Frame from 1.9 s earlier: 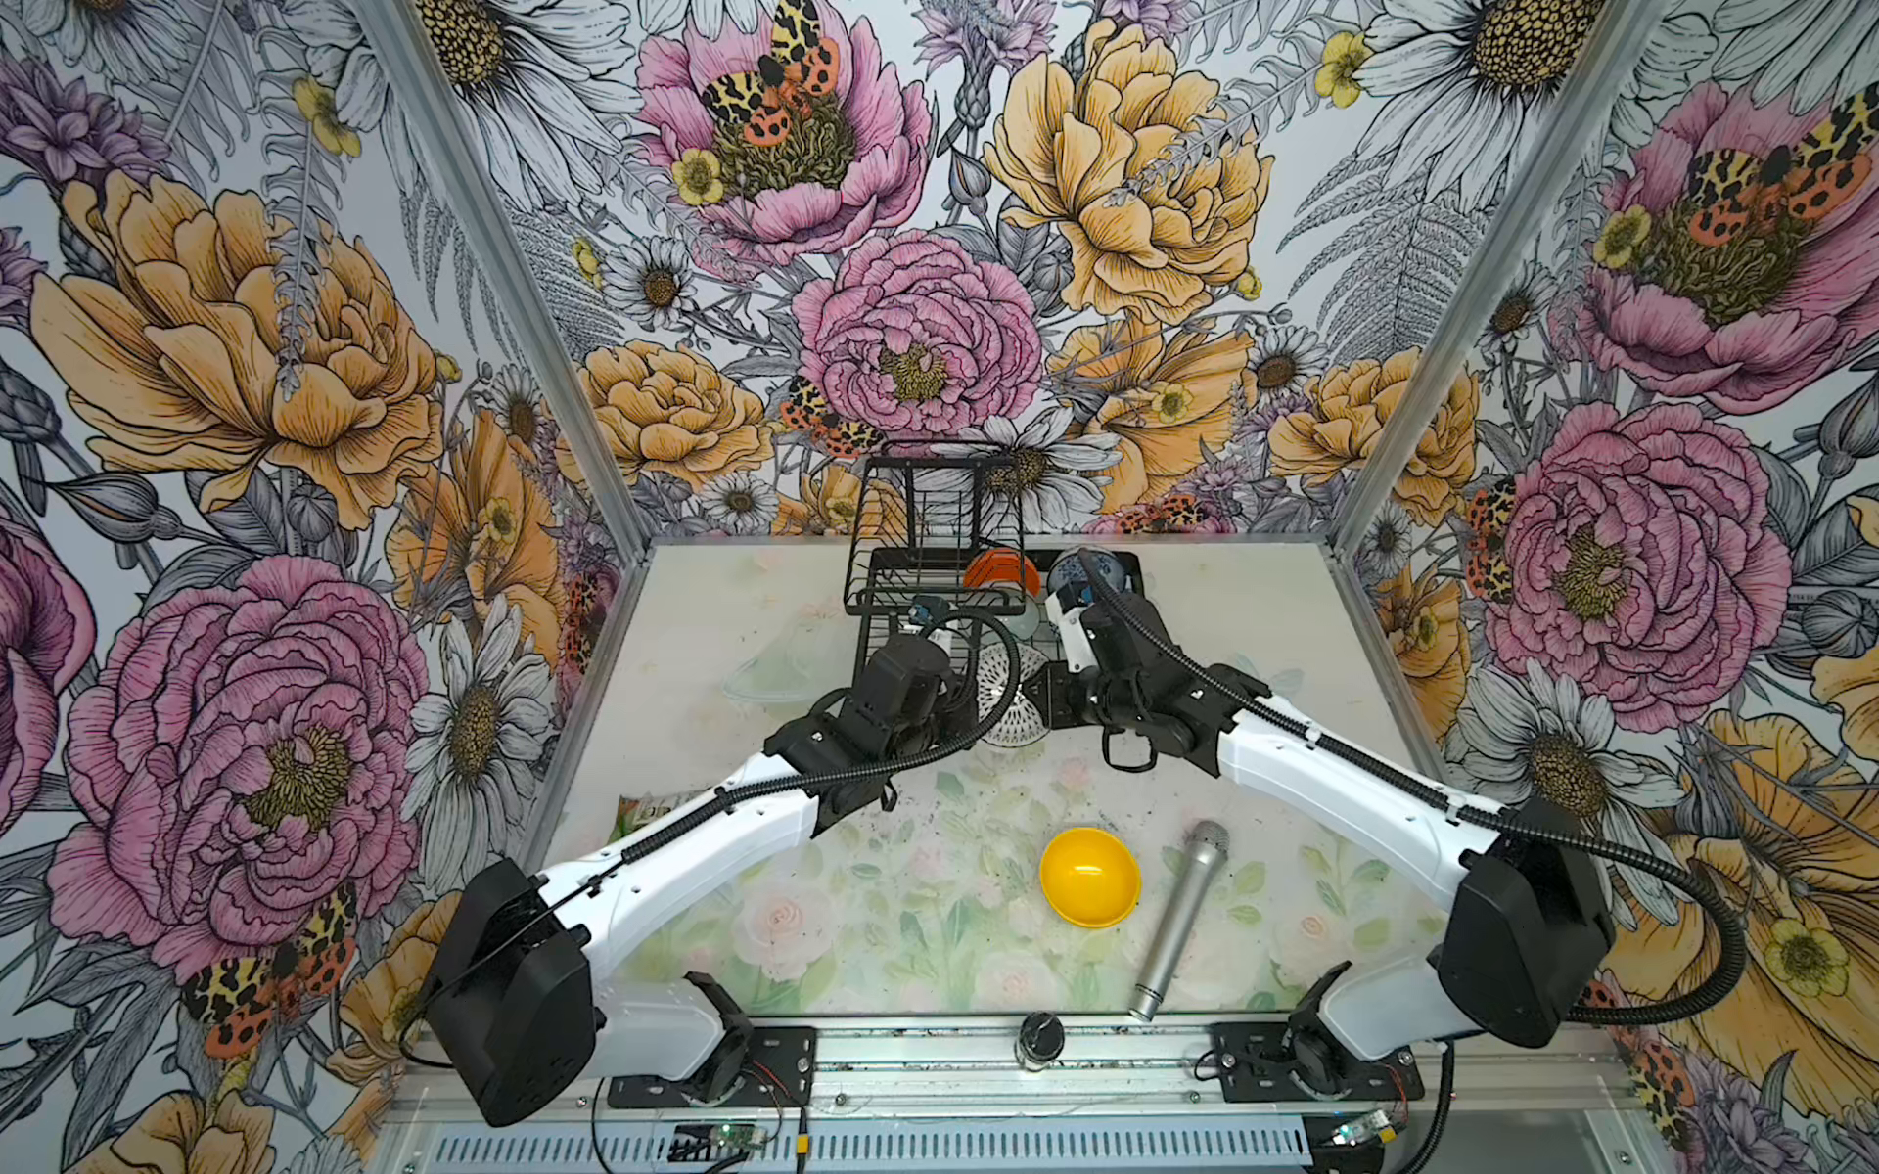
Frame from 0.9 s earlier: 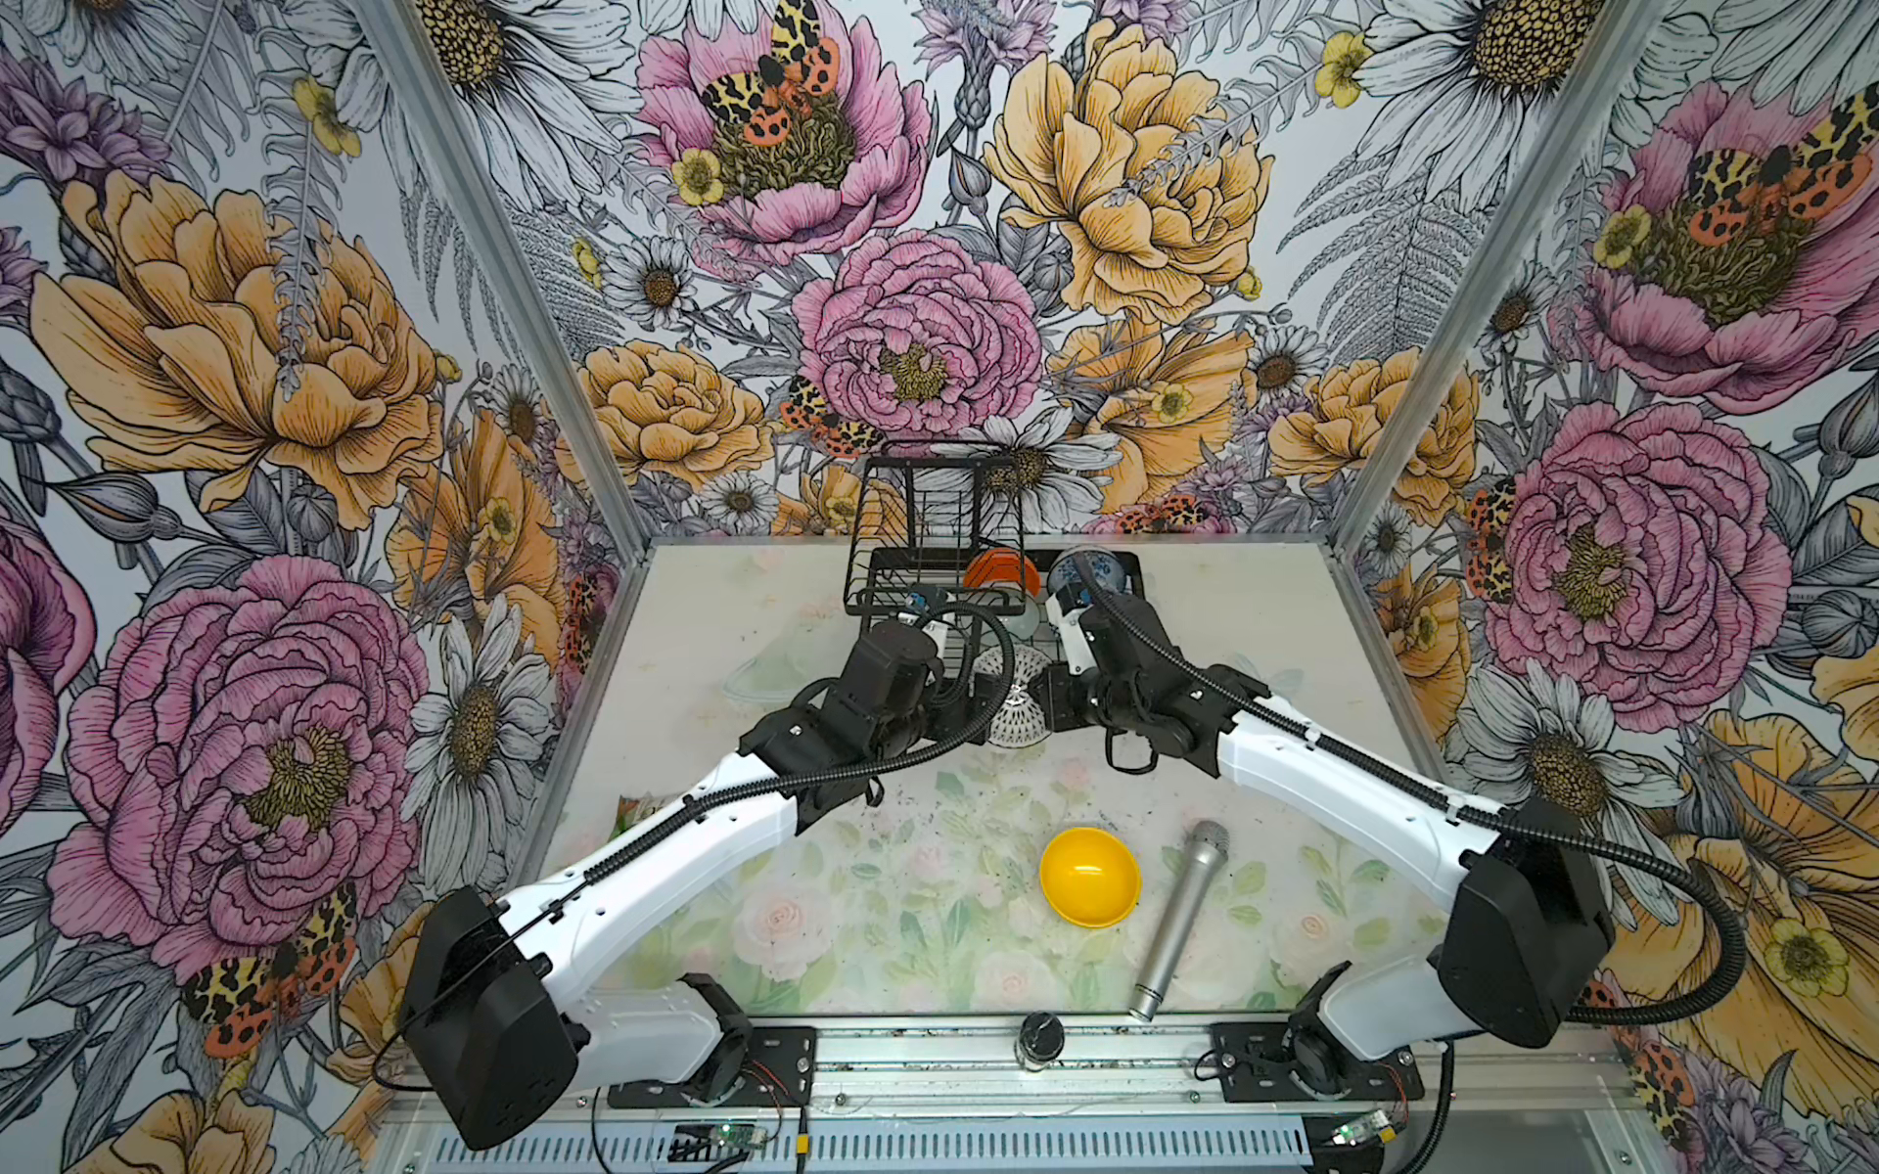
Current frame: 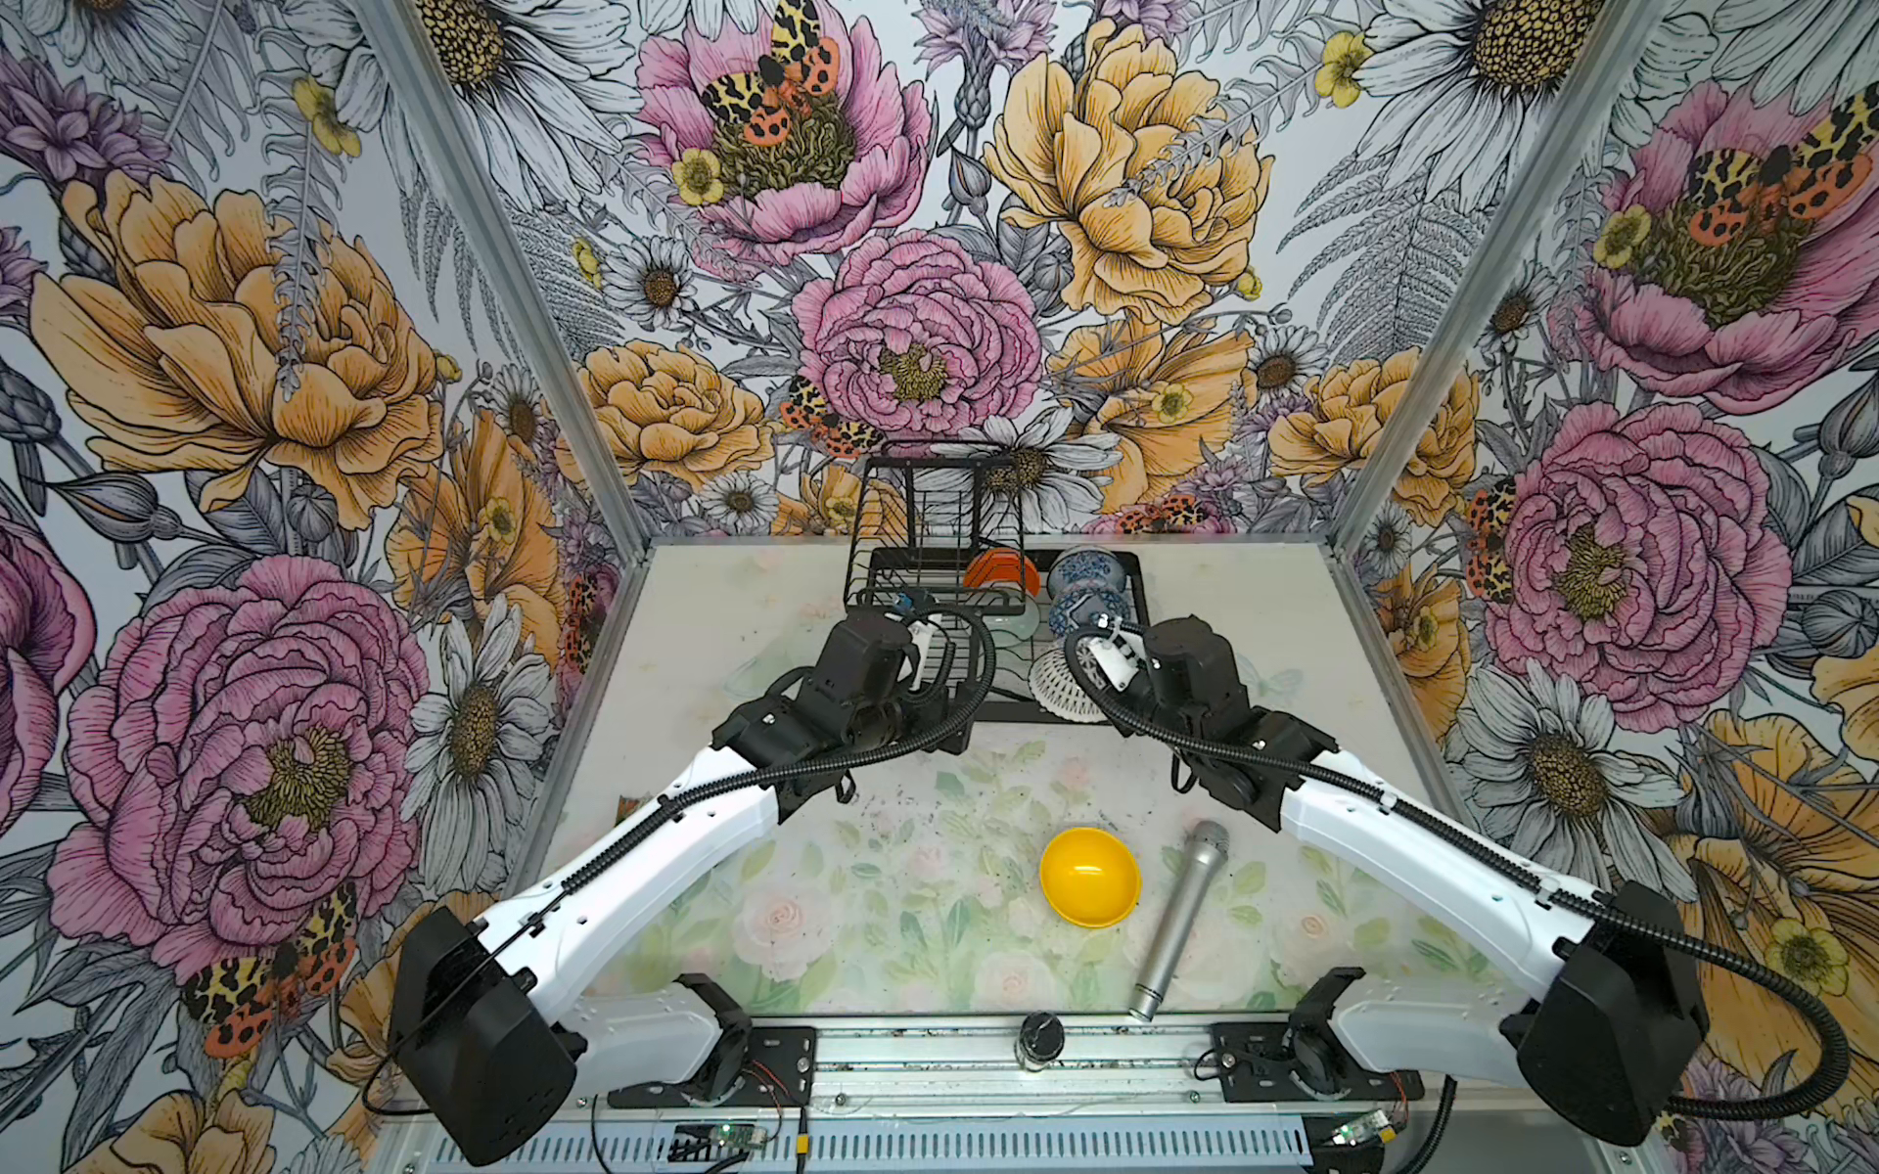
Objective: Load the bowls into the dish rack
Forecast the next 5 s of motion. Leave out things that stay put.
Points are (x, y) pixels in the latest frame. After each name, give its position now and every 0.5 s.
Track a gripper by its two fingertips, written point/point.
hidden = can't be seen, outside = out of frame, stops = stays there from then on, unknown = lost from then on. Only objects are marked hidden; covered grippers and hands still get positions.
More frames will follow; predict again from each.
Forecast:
white patterned bowl: (1072, 681) (1060, 673) (1050, 662) (1043, 644) (1030, 637) (1018, 637) (1009, 640) stops
robot's right gripper: (1098, 651)/(1109, 642) (1093, 634)/(1101, 625) (1074, 632)/(1079, 623) (1067, 618)/(1072, 609) (1052, 609)/(1057, 601) (1036, 612)/(1042, 604) (1022, 609)/(1028, 601) (1011, 626)/(1017, 618) (1012, 630)/(1018, 622) (1013, 633)/(1022, 620) (1007, 640)/(1034, 599)

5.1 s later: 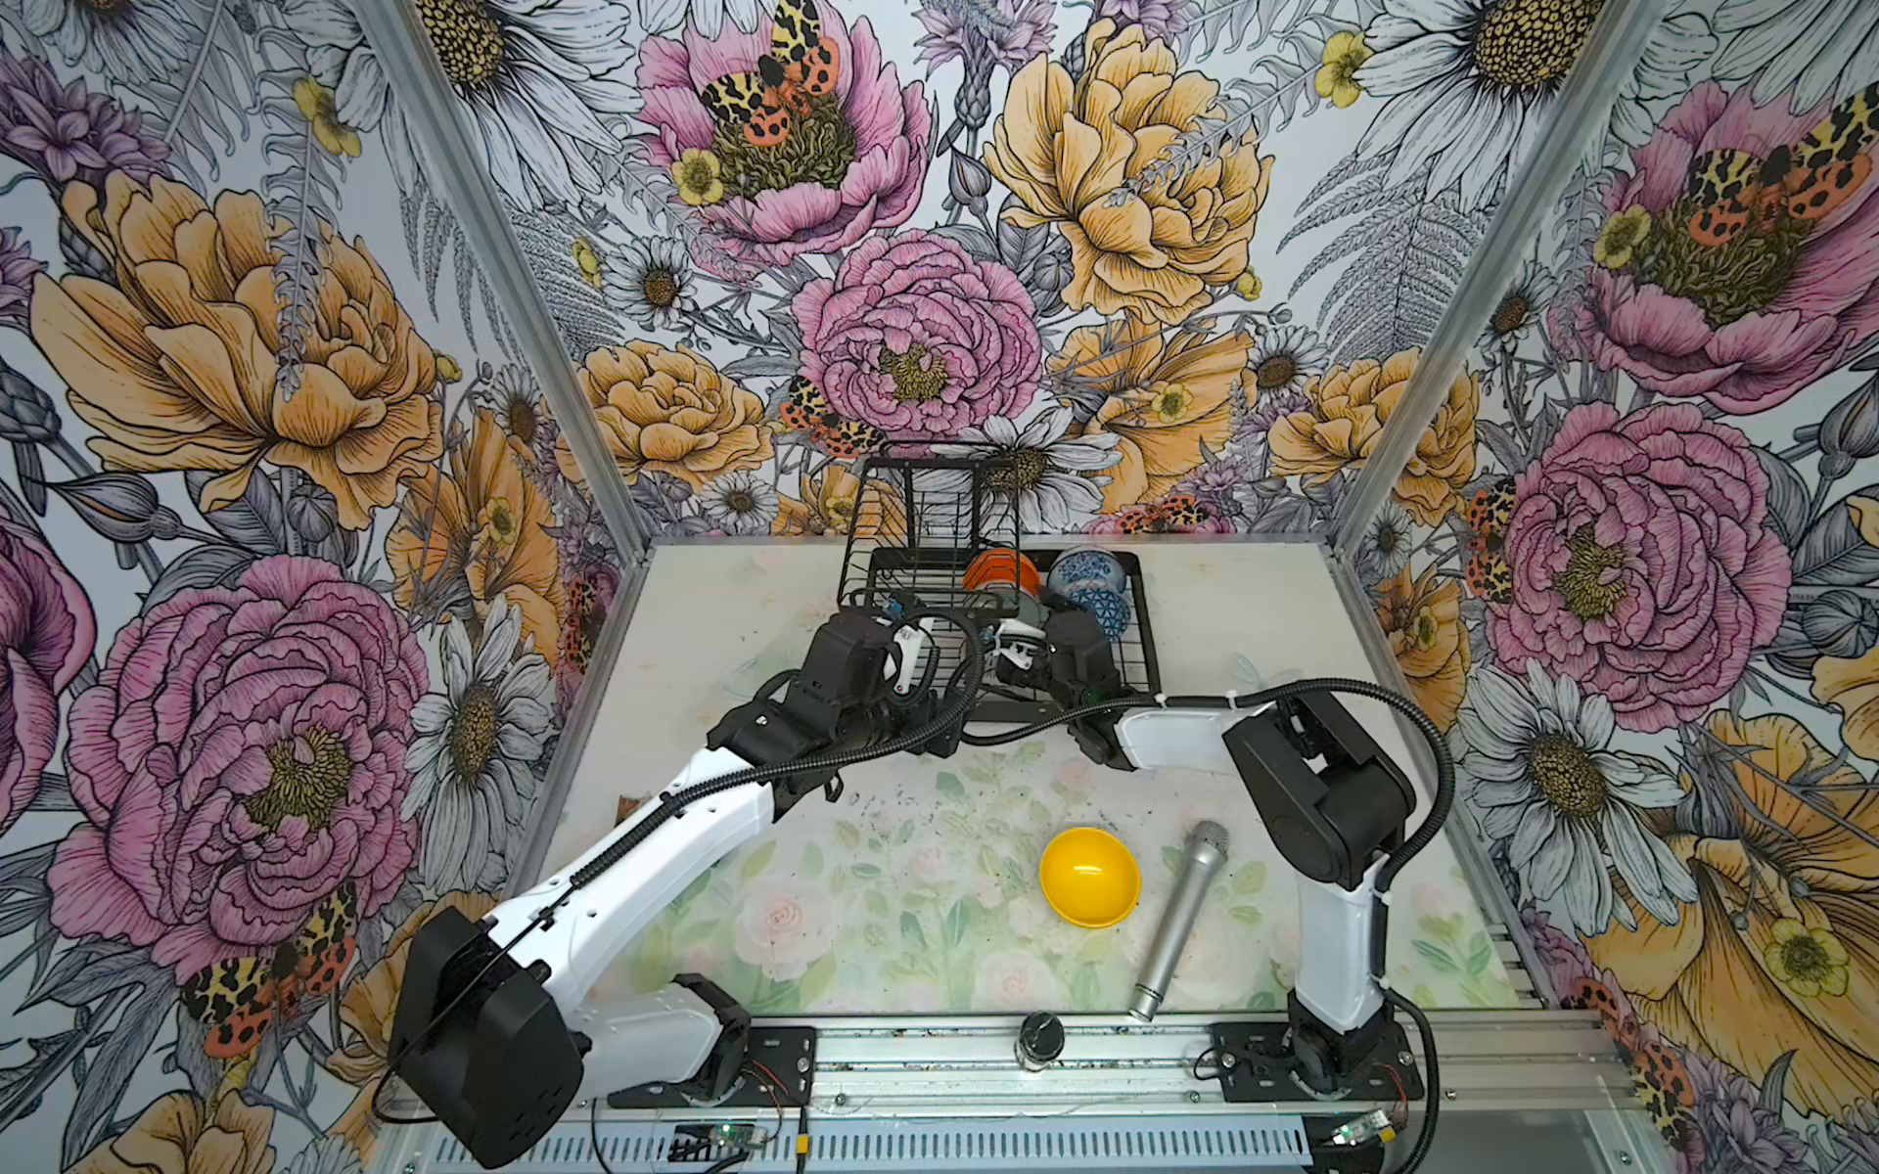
robot's left gripper: (901, 682)/(972, 705) (903, 682)/(973, 705) (905, 678)/(975, 701) (901, 677)/(971, 700) (909, 692)/(980, 716) (914, 733)/(985, 758) (940, 779)/(1008, 810) (959, 807)/(1021, 838) (1009, 836)/(1060, 868) (1029, 855)/(1065, 878) (1042, 864)/(1060, 875)
robot's right gripper: (1005, 639)/(1039, 588) (1024, 644)/(1057, 584) (1049, 665)/(1079, 601) (1072, 663)/(1130, 604) (1111, 647)/(1191, 617) (1118, 674)/(1196, 653) stops

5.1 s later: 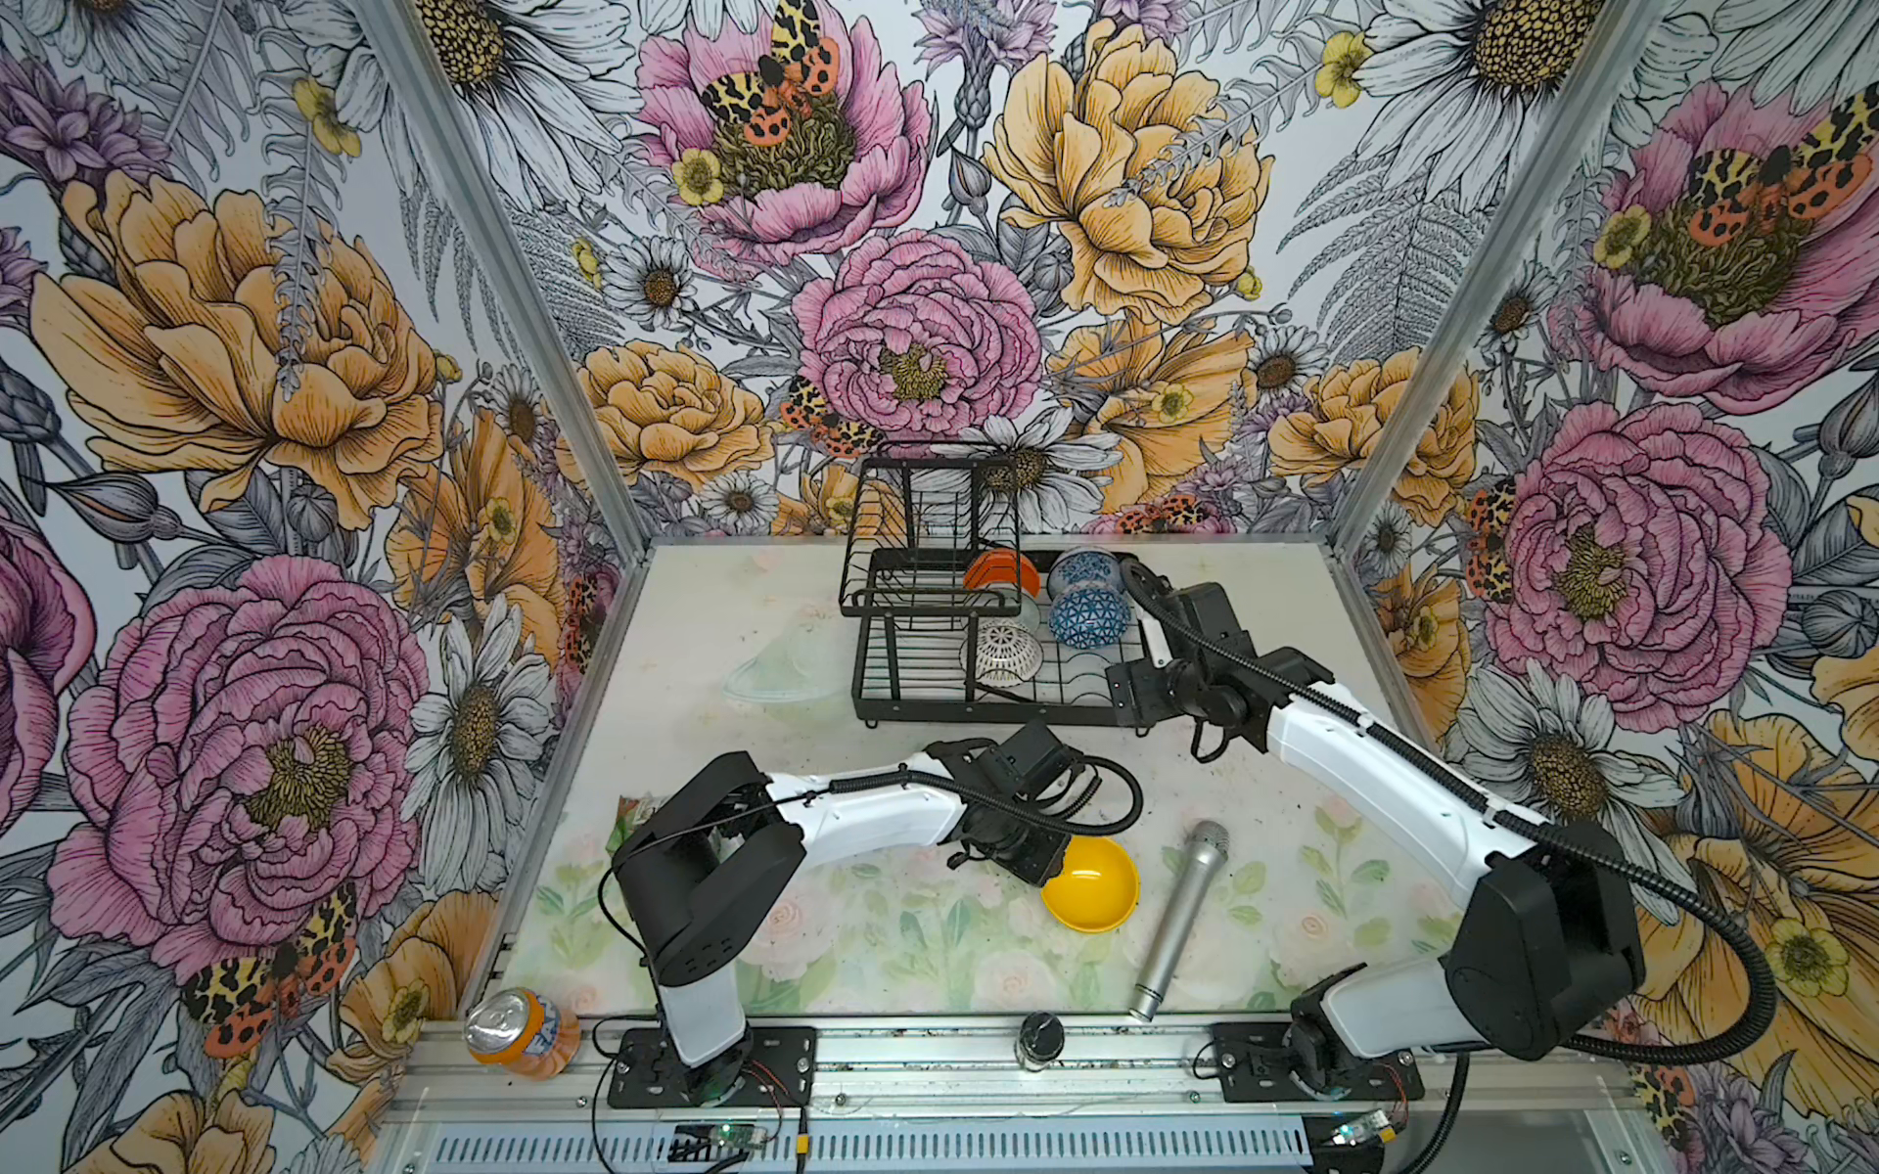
yellow bowl: (1086, 880) (1073, 868) (1060, 856) (1028, 763) (1028, 696) (1042, 660) (1053, 659) (1064, 657) (1074, 659) (1089, 657) (1101, 649)
robot's left gripper: (1044, 864)/(1059, 874) (1049, 867)/(1053, 870) (1032, 847)/(1036, 849) (989, 746)/(994, 747) (985, 681)/(989, 682) (1007, 645)/(1011, 646) (1017, 642)/(1021, 642) (1025, 641)/(1032, 642) (968, 652)/(1041, 682) (931, 658)/(1004, 689) (927, 660)/(1000, 690)
robot's right gripper: (1115, 687)/(1190, 668) (1114, 690)/(1189, 670) (1115, 689)/(1189, 669) (1109, 680)/(1183, 663) (1092, 664)/(1162, 648) (1065, 665)/(1126, 650) (1072, 657)/(1100, 652) (1093, 648)/(1100, 648) (1101, 649)/(1109, 648) (1119, 639)/(1127, 636) (1136, 623)/(1144, 619)

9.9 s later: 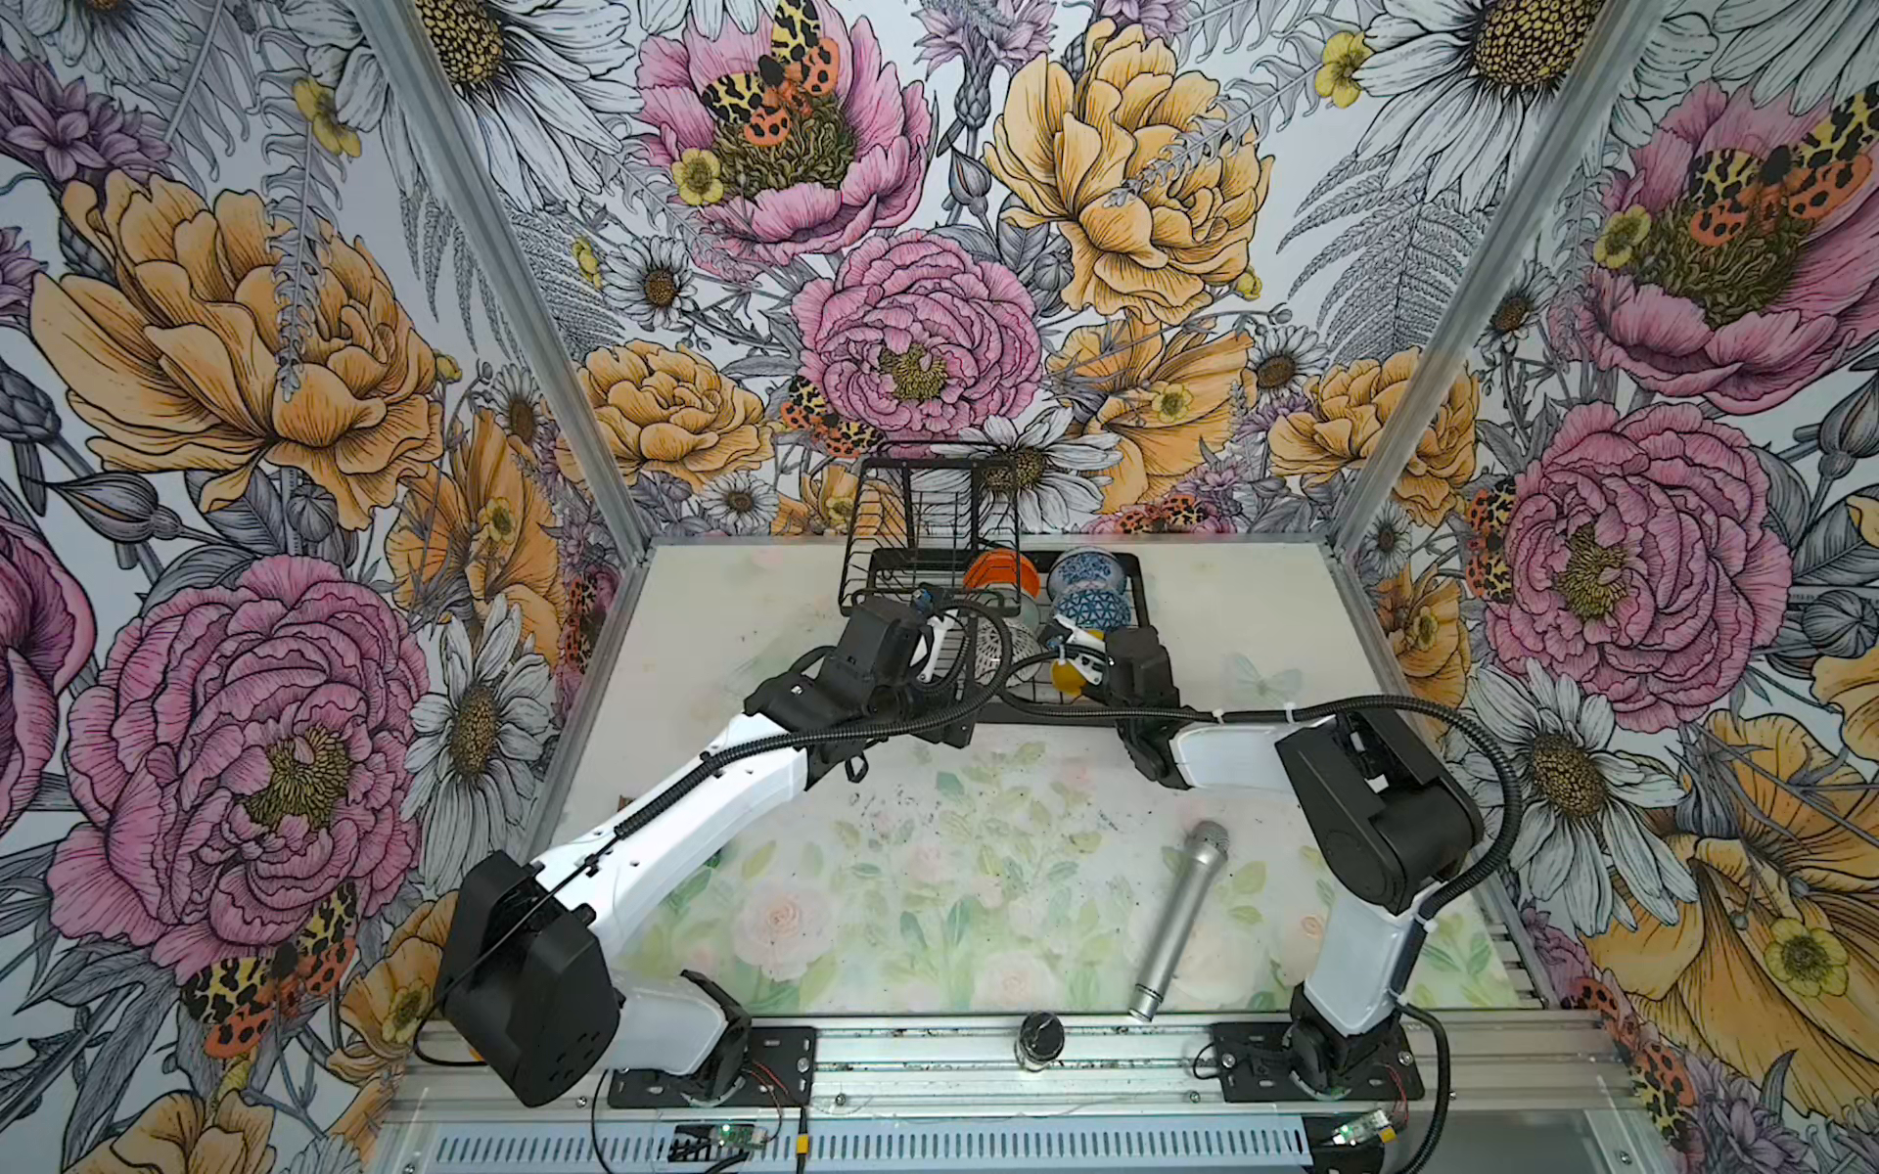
robot's left gripper: (912, 675)/(983, 701) (908, 674)/(979, 699) (909, 678)/(979, 703) (906, 678)/(976, 701) (898, 674)/(968, 695) (897, 673)/(967, 694) (875, 658)/(946, 677) (814, 657)/(891, 664) (737, 701)/(817, 695) (693, 703)/(771, 689) (699, 699)/(772, 687)
robot's right gripper: (1108, 636)/(1112, 630) (1105, 618)/(1110, 612) (1103, 618)/(1107, 612) (1106, 637)/(1110, 631) (1100, 641)/(1107, 631) (1089, 650)/(1113, 615) (1087, 647)/(1127, 594) (1114, 665)/(1174, 616) (1203, 666)/(1291, 656) (1244, 700)/(1326, 712) (1234, 688)/(1312, 699)

